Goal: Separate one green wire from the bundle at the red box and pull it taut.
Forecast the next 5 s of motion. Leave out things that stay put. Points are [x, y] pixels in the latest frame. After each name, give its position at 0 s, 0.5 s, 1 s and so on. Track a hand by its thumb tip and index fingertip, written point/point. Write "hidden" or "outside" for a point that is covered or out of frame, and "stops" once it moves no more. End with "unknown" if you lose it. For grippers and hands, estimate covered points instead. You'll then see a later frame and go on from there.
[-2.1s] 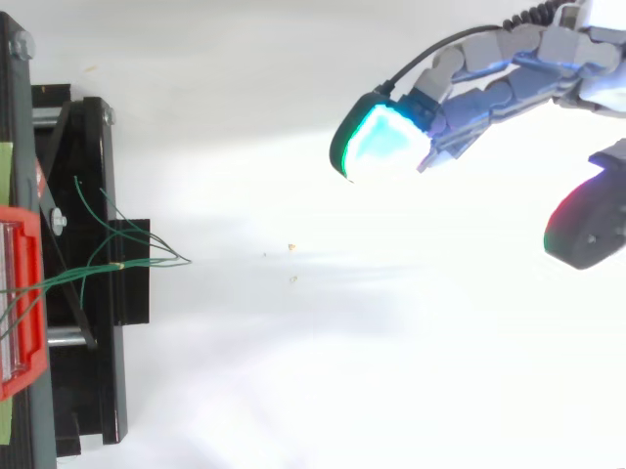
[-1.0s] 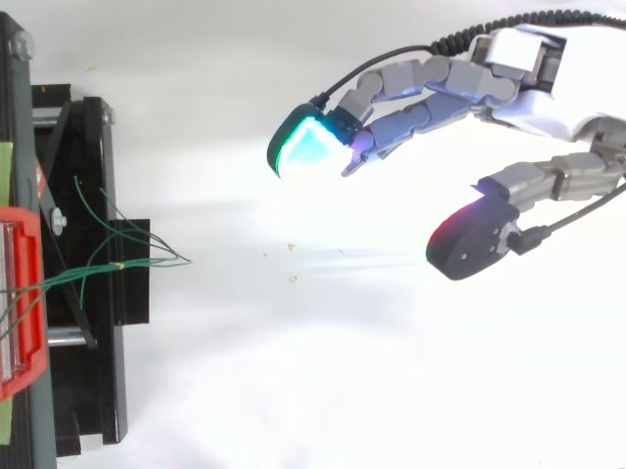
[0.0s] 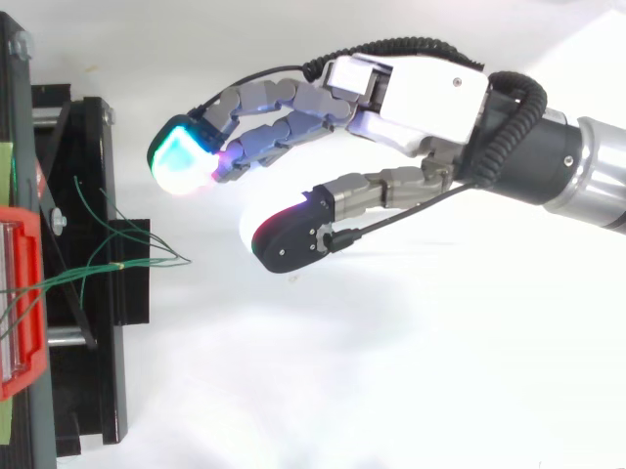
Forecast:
green wire: [108, 266] [108, 266] [117, 264] [127, 267] [117, 277] [115, 273] [108, 268] [110, 276] [114, 288] [116, 298] [110, 299]
green wire bundle: [102, 268] [101, 268] [100, 270] [102, 275] [106, 280] [104, 278] [100, 273] [102, 280] [107, 296] [111, 308] [106, 312]
robot hand: [247, 241]/[176, 190] [220, 301]/[148, 243] [184, 322]/[117, 273] [171, 351]/[111, 308] [176, 360]/[133, 328] [176, 328]/[135, 302] [166, 297]/[131, 276] [161, 309]/[128, 288] [178, 323]/[149, 305] [186, 333]/[161, 317] [159, 325]/[138, 316]

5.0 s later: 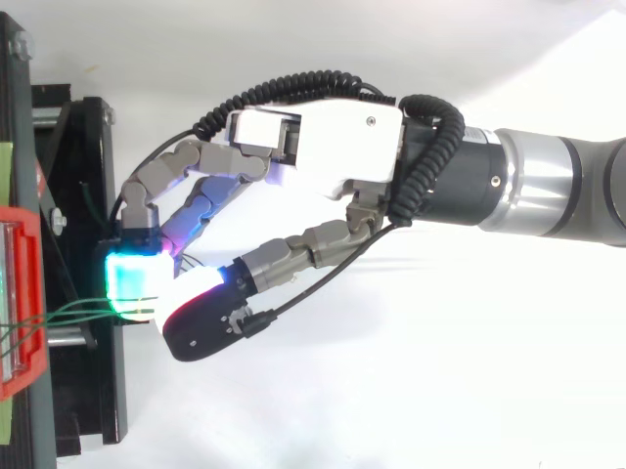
green wire: [110, 299] [113, 302] [118, 302] [120, 298] [122, 301] [121, 299] [139, 295] [180, 292] [205, 276] [213, 266] [213, 267]
green wire bundle: [106, 312] [110, 319] [112, 320] [113, 319] [113, 319] [112, 318] [121, 320] [132, 328] [138, 309] [144, 298] [146, 297]
robot hand: [159, 325]/[138, 316] [182, 350]/[143, 319] [178, 348]/[157, 319] [183, 349]/[160, 315] [167, 319]/[164, 313] [165, 317]/[162, 310] [203, 311]/[201, 304] [293, 294]/[291, 285] [353, 265]/[345, 254] [368, 252]/[358, 239] [368, 252]/[358, 239]

